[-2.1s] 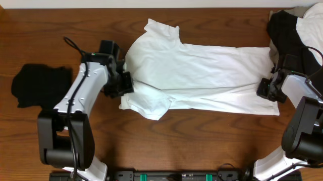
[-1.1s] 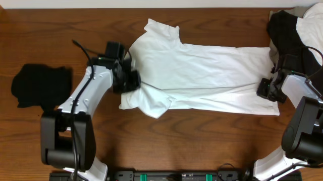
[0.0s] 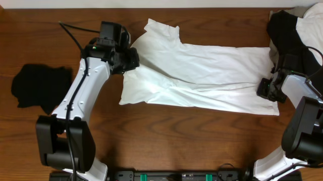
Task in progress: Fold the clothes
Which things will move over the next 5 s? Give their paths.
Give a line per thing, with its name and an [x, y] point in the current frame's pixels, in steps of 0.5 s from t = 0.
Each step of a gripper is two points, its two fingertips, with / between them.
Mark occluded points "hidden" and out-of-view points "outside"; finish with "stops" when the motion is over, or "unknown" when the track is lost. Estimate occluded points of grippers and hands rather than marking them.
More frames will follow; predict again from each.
white t-shirt: [194, 73] [194, 73] [194, 73] [194, 73] [193, 74] [192, 76] [191, 77] [188, 82] [186, 85] stops
robot's left gripper: [136, 63]/[136, 63] [131, 70]/[132, 70] [128, 77]/[134, 75] [140, 64]/[143, 63] [148, 79]/[149, 78] [135, 87]/[136, 86] [130, 94]/[131, 94] [121, 105]/[122, 104] [120, 109]/[121, 108] [108, 95]/[114, 93] [108, 56]/[121, 53]
robot's right gripper: [266, 95]/[267, 96] [266, 95]/[267, 96] [266, 95]/[267, 96] [266, 95]/[267, 96] [266, 95]/[267, 96] [266, 95]/[267, 96] [266, 95]/[267, 96] [263, 101]/[264, 101] [262, 102]/[264, 103] [263, 104]/[266, 105] [277, 79]/[288, 83]

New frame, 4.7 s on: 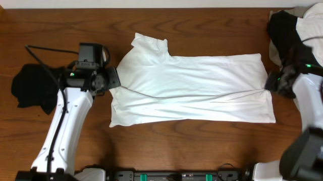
robot's left gripper: [102, 80]/[117, 76] [113, 50]/[127, 49] [120, 51]/[134, 51] [123, 55]/[134, 56] [130, 58]/[131, 58] [128, 48]/[129, 48] [128, 51]/[128, 51] [128, 53]/[128, 53] [128, 56]/[128, 56] stops
robot's right gripper: [271, 84]/[282, 89] [275, 83]/[285, 87] [275, 84]/[284, 89] [274, 86]/[284, 90] [277, 84]/[282, 86] [273, 83]/[276, 84] [273, 80]/[276, 81] [277, 70]/[279, 71] [262, 58]/[270, 61] [256, 58]/[265, 60] [255, 55]/[261, 56]

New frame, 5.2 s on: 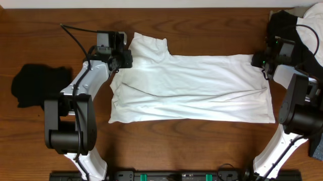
white t-shirt: [187, 85] [189, 87] [191, 88] [192, 92] [192, 97] stops
robot's left gripper: [128, 57]/[128, 57] [128, 57]/[128, 57] [122, 56]/[123, 56] [121, 63]/[122, 63] [120, 76]/[120, 76] [121, 84]/[122, 84] [121, 90]/[122, 90] [121, 94]/[122, 94] [121, 95]/[122, 95] [121, 96]/[122, 96] [120, 81]/[126, 79]
robot's right gripper: [257, 55]/[258, 55] [260, 58]/[260, 58] [271, 56]/[271, 56] [277, 68]/[277, 68] [278, 81]/[278, 81] [275, 91]/[275, 91] [276, 98]/[277, 98] [273, 98]/[275, 99] [269, 96]/[273, 98] [263, 103]/[267, 105] [262, 104]/[266, 106]

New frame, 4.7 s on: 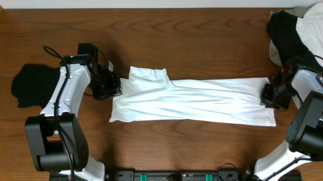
robot's left gripper: [121, 93]/[122, 93] [127, 77]/[132, 76] [128, 82]/[134, 81] [132, 83]/[138, 82] [131, 76]/[139, 74] [129, 71]/[137, 69] [136, 72]/[137, 72] [133, 67]/[133, 67] [135, 85]/[136, 85] [133, 90]/[134, 90] [127, 93]/[127, 93]

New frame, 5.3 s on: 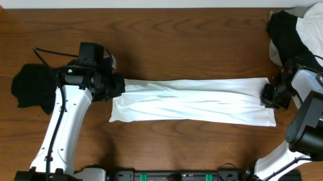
robot's left gripper: [122, 89]/[123, 89] [127, 102]/[128, 102] [131, 106]/[132, 106] [129, 90]/[130, 89] [126, 86]/[127, 86] [123, 78]/[124, 77] [120, 91]/[121, 91] [115, 91]/[118, 91] [111, 97]/[119, 96] stops
robot's right gripper: [263, 105]/[265, 106] [263, 105]/[265, 106] [263, 105]/[265, 106] [263, 105]/[265, 106] [263, 105]/[265, 106] [263, 105]/[265, 106] [263, 105]/[265, 106] [263, 105]/[265, 106] [262, 105]/[265, 107] [263, 103]/[269, 106] [266, 96]/[279, 104]

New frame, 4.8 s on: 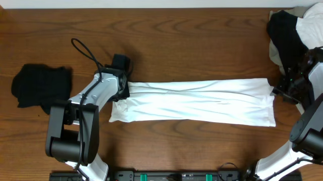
white t-shirt: [195, 101] [195, 101] [195, 101] [195, 101] [195, 101] [198, 102] [198, 102] [191, 102] [180, 103] [177, 103] [176, 103]
robot's left gripper: [110, 97]/[119, 96] [110, 97]/[119, 96] [110, 97]/[119, 96] [110, 97]/[119, 96] [110, 97]/[119, 96] [107, 101]/[119, 99] [106, 99]/[120, 97] [110, 100]/[123, 98] stops
robot's right gripper: [272, 95]/[283, 101] [260, 100]/[273, 108] [261, 99]/[275, 107] [263, 99]/[275, 105] [262, 101]/[264, 102] [265, 102]/[265, 102] [268, 89]/[268, 89] [234, 87]/[234, 87] [214, 87]/[214, 87] [208, 88]/[208, 88] [201, 92]/[201, 92]

